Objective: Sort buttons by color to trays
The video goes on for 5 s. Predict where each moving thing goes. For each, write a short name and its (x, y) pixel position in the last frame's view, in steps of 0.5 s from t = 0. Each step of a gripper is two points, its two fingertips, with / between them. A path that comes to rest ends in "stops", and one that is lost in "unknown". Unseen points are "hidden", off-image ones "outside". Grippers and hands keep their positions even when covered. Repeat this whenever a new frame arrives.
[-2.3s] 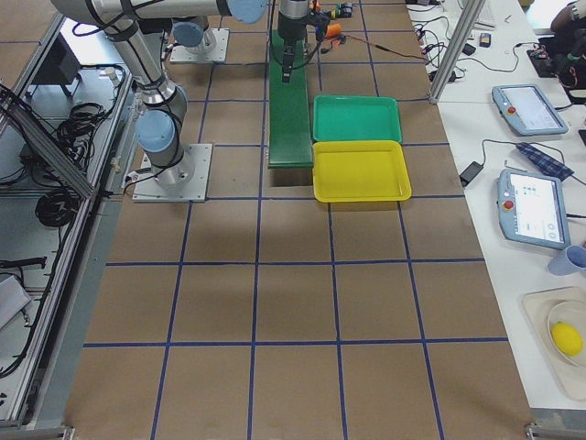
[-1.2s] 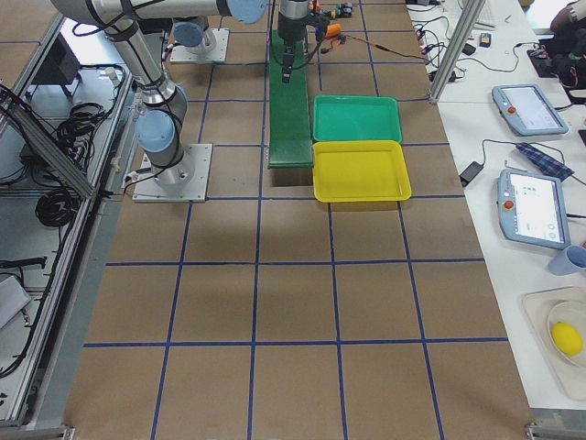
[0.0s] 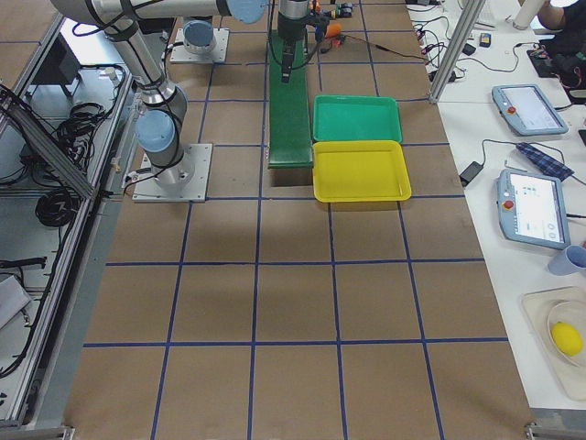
robot's left gripper: outside/(333, 8) (332, 14)/(338, 24) (330, 29)/(335, 38) (331, 30)/(334, 36) (328, 21)/(331, 26) (311, 16)/(315, 21) (290, 21)/(298, 26) (280, 30)/(290, 34) (279, 36)/(289, 39) (279, 33)/(290, 38) (286, 11)/(302, 21)

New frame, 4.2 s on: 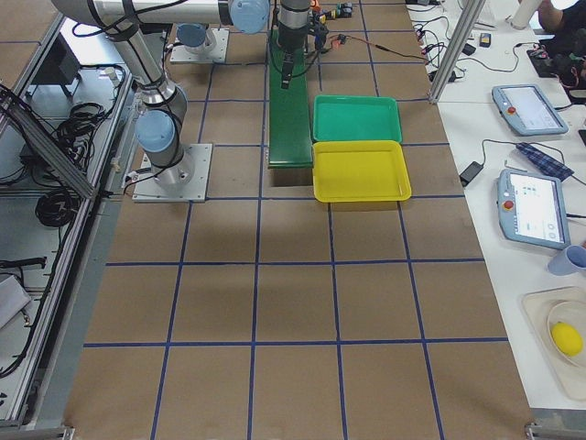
robot's left gripper: (279, 37)/(289, 41) (279, 26)/(295, 34) (289, 4)/(304, 14) outside/(308, 10) (312, 7)/(308, 17) (317, 15)/(309, 24) (320, 20)/(314, 26) (319, 19)/(315, 22) (314, 13)/(310, 16) (308, 20)/(303, 24) (296, 33)/(296, 37)

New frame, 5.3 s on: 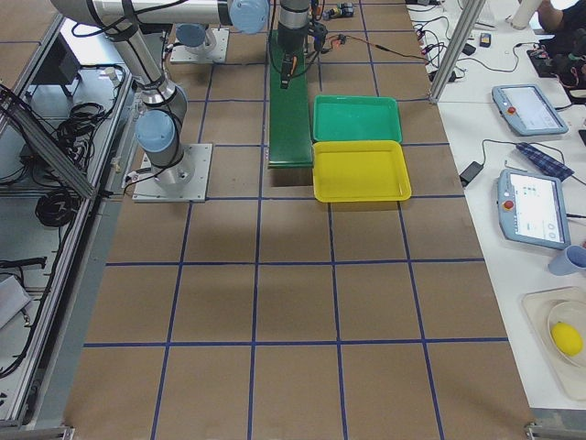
orange cylinder: (289, 66) (289, 69) (289, 72) (289, 75) (289, 78) (288, 81) (289, 84) (289, 86) (289, 89) (289, 92) (289, 95)
robot's left gripper: (290, 38)/(291, 42) (292, 29)/(296, 38) (319, 3)/(324, 13) outside/(350, 4) outside/(354, 7) outside/(350, 9) (343, 1)/(347, 11) (342, 3)/(346, 13) (344, 6)/(345, 11) outside/(343, 1) (323, 4)/(325, 9)

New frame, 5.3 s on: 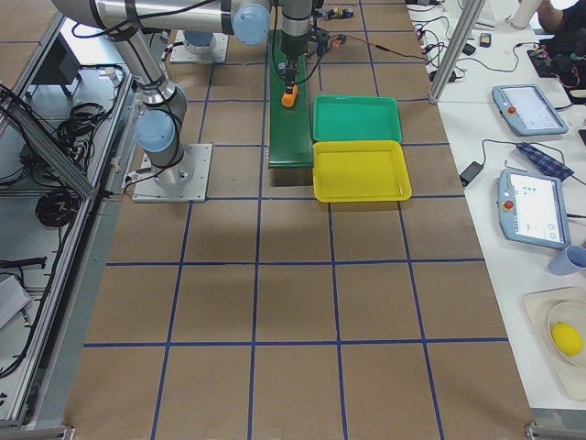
orange cylinder: (289, 96) (289, 99) (290, 102) (290, 104) (290, 106) (290, 110) (290, 113) (290, 117) (291, 120) (291, 124) (291, 127)
yellow push button: (287, 68) (287, 71) (287, 73) (287, 75) (288, 78) (288, 81) (288, 85) (288, 88) (288, 91) (289, 94) (290, 96)
robot's left gripper: (310, 16)/(312, 21) (294, 31)/(296, 36) (288, 36)/(290, 41) (302, 15)/(307, 26) outside/(334, 9) (335, 4)/(339, 13) (331, 12)/(335, 20) (329, 16)/(332, 23) (328, 19)/(329, 22) (321, 17)/(322, 20) (291, 28)/(292, 31)
robot's right gripper: (292, 76)/(289, 93) (296, 76)/(293, 94) (303, 74)/(300, 90) (305, 73)/(301, 89) (305, 72)/(301, 88) (304, 73)/(300, 88) (303, 73)/(300, 89) (301, 76)/(298, 92) (299, 79)/(296, 94) (296, 81)/(294, 96) (288, 91)/(286, 105)

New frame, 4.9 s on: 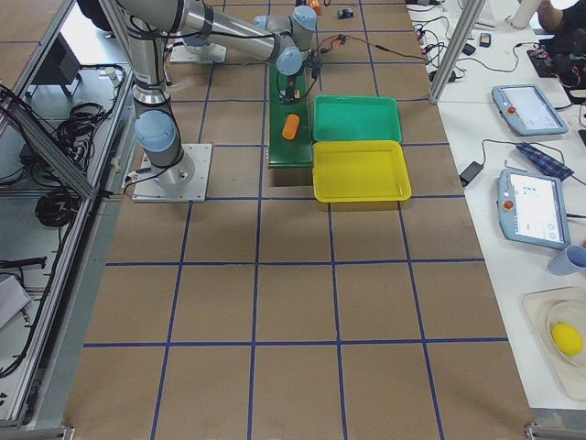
orange cylinder: (291, 126) (291, 130) (291, 133) (291, 137) (291, 140) (292, 144) (292, 147) (292, 151) (292, 155) (291, 174) (286, 189)
yellow push button: (289, 95) (290, 97) (291, 98) (314, 96) (331, 106) (343, 126) (354, 147) (357, 159) (355, 165) stops
green push button: (345, 14) (345, 14) (345, 14) (345, 14) (345, 14) (345, 14) (345, 14) (337, 11) (326, 6) (308, 18) hidden
robot's left gripper: (297, 25)/(298, 28) (283, 39)/(284, 42) (288, 43)/(288, 47) (299, 20)/(301, 29) outside/(325, 5) outside/(347, 8) (348, 12)/(350, 20) (342, 15)/(343, 19) (330, 7)/(331, 11) (307, 17)/(308, 21) (292, 34)/(293, 39)
robot's right gripper: (289, 89)/(287, 104) (287, 94)/(284, 107) (287, 98)/(286, 104) (306, 93)/(304, 100) (333, 105)/(331, 112) (349, 133)/(348, 141) (357, 151)/(356, 159) (356, 156)/(355, 164) (354, 155)/(354, 165) (356, 146)/(355, 163) (347, 117)/(346, 136)

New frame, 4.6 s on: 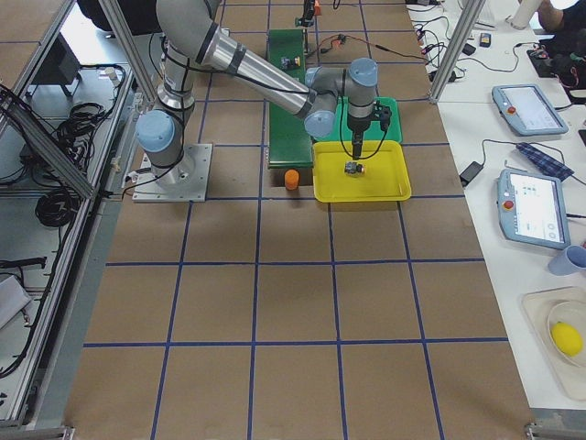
orange cylinder: (291, 180) (285, 192) (280, 201) stops
orange cylinder: (315, 7) hidden hidden hidden hidden hidden hidden (316, 6) (310, 7) (298, 14) (290, 28)
green push button: hidden hidden (291, 91) (291, 94) (291, 97) (291, 100) (292, 103) (292, 107) (292, 109) (296, 107) (326, 105)
yellow push button: (290, 62) (290, 66) (290, 69) (290, 72) (290, 75) hidden hidden hidden hidden (291, 91) (292, 93)
robot's left gripper: (304, 22)/(305, 27) (290, 35)/(290, 40) (291, 31)/(290, 38) (312, 1)/(307, 9) outside outside/(311, 4) (323, 7)/(309, 10) (319, 5)/(310, 7) (315, 4)/(305, 5) (301, 20)/(291, 21) (293, 31)/(283, 32)
robot's right gripper: (357, 141)/(356, 160) (340, 107)/(339, 127) (309, 78)/(309, 97) (300, 85)/(300, 103) (303, 85)/(303, 102) (302, 91)/(302, 108) (301, 95)/(301, 113) (300, 100)/(299, 117) (297, 104)/(296, 117) (301, 105)/(301, 113) (332, 98)/(332, 105)

